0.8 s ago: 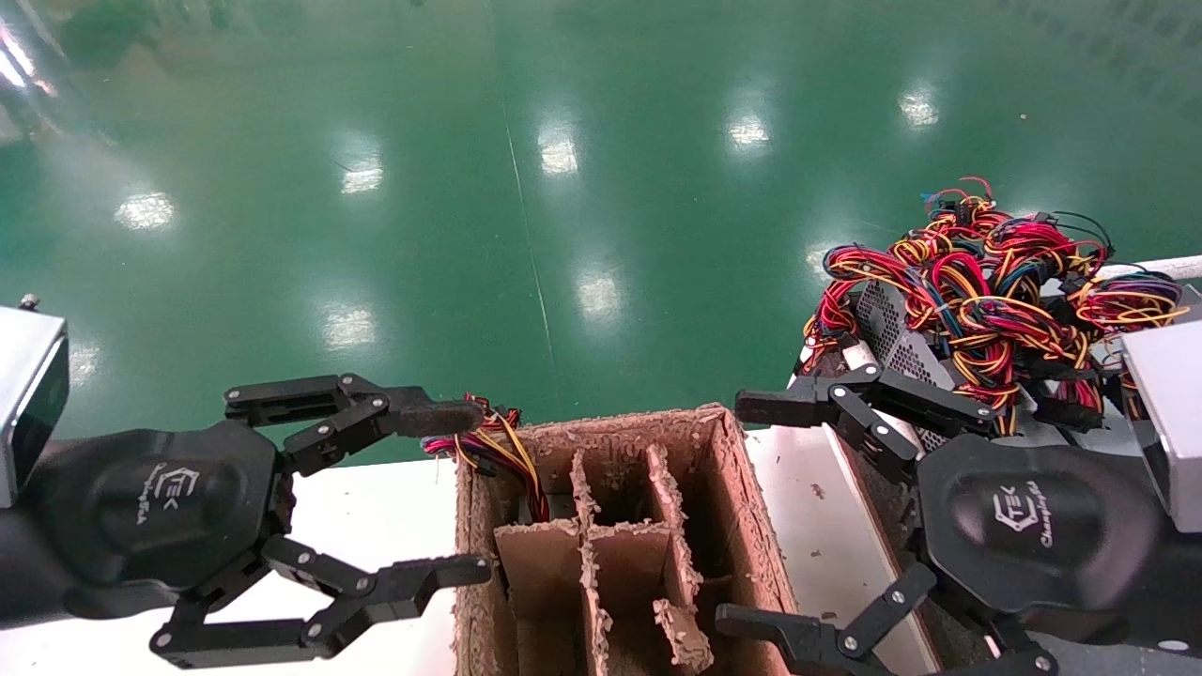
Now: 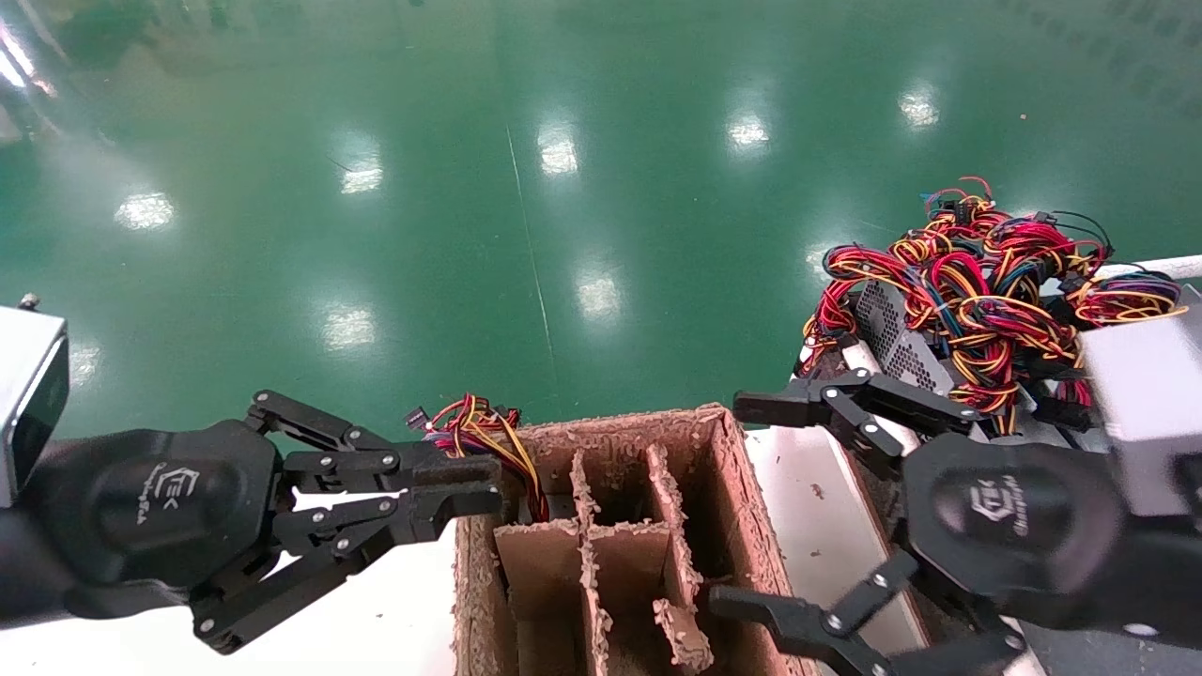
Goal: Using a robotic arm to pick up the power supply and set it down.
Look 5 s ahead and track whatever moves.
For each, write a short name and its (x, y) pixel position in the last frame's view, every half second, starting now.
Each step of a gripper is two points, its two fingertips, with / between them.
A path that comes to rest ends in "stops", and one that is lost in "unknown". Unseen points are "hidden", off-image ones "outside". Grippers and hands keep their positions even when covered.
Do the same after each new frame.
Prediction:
gray power supply with colored wires: (528, 499) (528, 499) (528, 499) (528, 499) (527, 500) (525, 494) (533, 470) (564, 418) (699, 343) (868, 338) (965, 460)
cardboard box with dividers: (624, 560) (624, 560) (624, 560) (624, 560) (619, 561) (598, 563) (596, 557) (602, 546) (608, 539) stops
robot's left gripper: (499, 507)/(499, 469) (500, 494)/(500, 480) (497, 516)/(497, 461) (482, 564)/(483, 424) (461, 600)/(467, 402) stops
robot's right gripper: (708, 585)/(725, 439) (623, 522)/(655, 424) (518, 500)/(559, 423) (464, 493)/(504, 424) (451, 484)/(481, 437) (449, 463)/(461, 445) (472, 410)/(477, 404) (547, 309)/(551, 304) (705, 176)/(709, 171) (918, 176)/(922, 170) (1133, 264)/(1136, 257)

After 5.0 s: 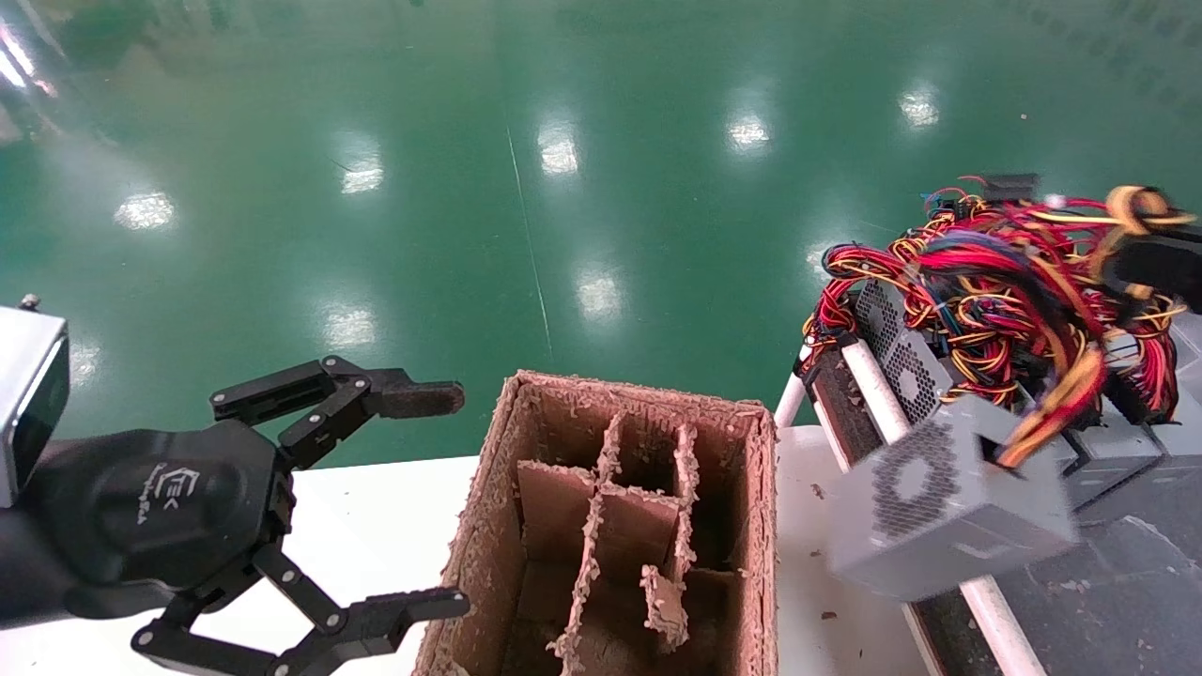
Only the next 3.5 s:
gray power supply with colored wires: (965, 460) (1086, 479) (1112, 499) (1106, 550) (1055, 538) (1014, 527) stops
robot's right gripper: (1133, 264)/(1136, 257) outside outside outside (1169, 388)/(1174, 378) (1161, 391)/(1178, 359) (1093, 435)/(1120, 365) (991, 488)/(1014, 384)

